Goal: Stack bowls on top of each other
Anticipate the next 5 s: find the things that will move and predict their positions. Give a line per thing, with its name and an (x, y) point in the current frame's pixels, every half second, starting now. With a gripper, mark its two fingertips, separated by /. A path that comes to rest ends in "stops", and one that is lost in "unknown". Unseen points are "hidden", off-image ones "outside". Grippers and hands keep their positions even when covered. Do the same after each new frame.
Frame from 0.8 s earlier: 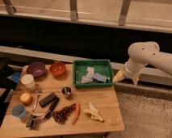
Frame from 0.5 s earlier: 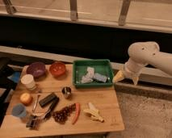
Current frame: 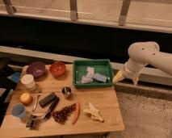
robot's right gripper: (116, 82)/(135, 84) (116, 82)/(135, 84) (116, 82)/(135, 84) (115, 82)/(135, 83) (101, 79)/(120, 77) (86, 77)/(106, 72) (86, 76)/(105, 71) (72, 70)/(89, 63) (64, 68)/(81, 60) (62, 66)/(79, 59) (60, 64)/(76, 59)

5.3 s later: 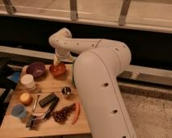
red bowl: (58, 70) (58, 70) (58, 70) (58, 70) (56, 71) (50, 70) (42, 65) (34, 61) (30, 63) (31, 66) (34, 68)
robot's right gripper: (58, 65)/(73, 60) (58, 65)/(73, 61) (56, 68)/(71, 65) (57, 71)/(72, 70) (62, 72)/(68, 72) (63, 69)/(64, 69) (57, 62)/(58, 62) (47, 58)/(48, 58) (42, 60)/(43, 59) (39, 64)/(46, 63) (36, 65)/(50, 63)

